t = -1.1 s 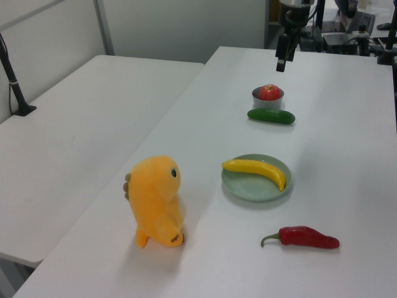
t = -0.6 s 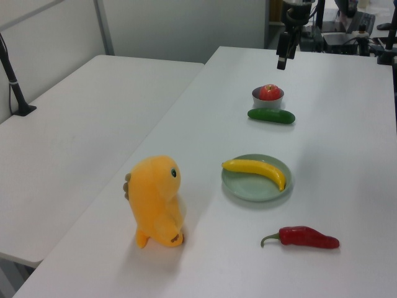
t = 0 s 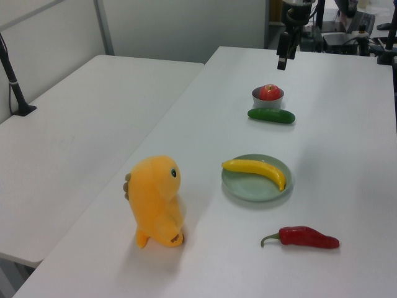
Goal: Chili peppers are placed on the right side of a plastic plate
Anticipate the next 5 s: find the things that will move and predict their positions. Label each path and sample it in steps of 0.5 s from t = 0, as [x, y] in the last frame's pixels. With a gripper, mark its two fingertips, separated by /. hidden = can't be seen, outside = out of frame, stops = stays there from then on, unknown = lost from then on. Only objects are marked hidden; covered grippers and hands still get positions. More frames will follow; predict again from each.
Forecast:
red chili pepper: [303, 238] [303, 238] [303, 238] [303, 238] [303, 238] [303, 238] [303, 238] [302, 238] [295, 232] [263, 189] [251, 150]
gripper: [290, 59]/[281, 69] [283, 64]/[274, 74] [277, 83]/[270, 94] [280, 135]/[278, 151] [290, 181]/[293, 202] [298, 205]/[304, 228] [300, 219]/[307, 244] [298, 231]/[301, 244] [292, 229]/[294, 240] [262, 184]/[262, 193] [250, 140]/[247, 147]

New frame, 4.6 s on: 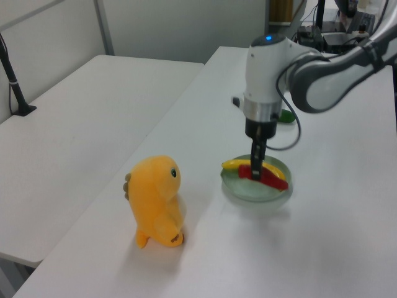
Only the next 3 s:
red chili pepper: [258, 176] [249, 141] [256, 145] [262, 151] stops
gripper: [258, 171]/[256, 179] [249, 135]/[246, 142] [257, 140]/[255, 147] [263, 146]/[261, 155] [263, 123]/[258, 140] [271, 86]/[261, 100] [288, 54]/[276, 66]

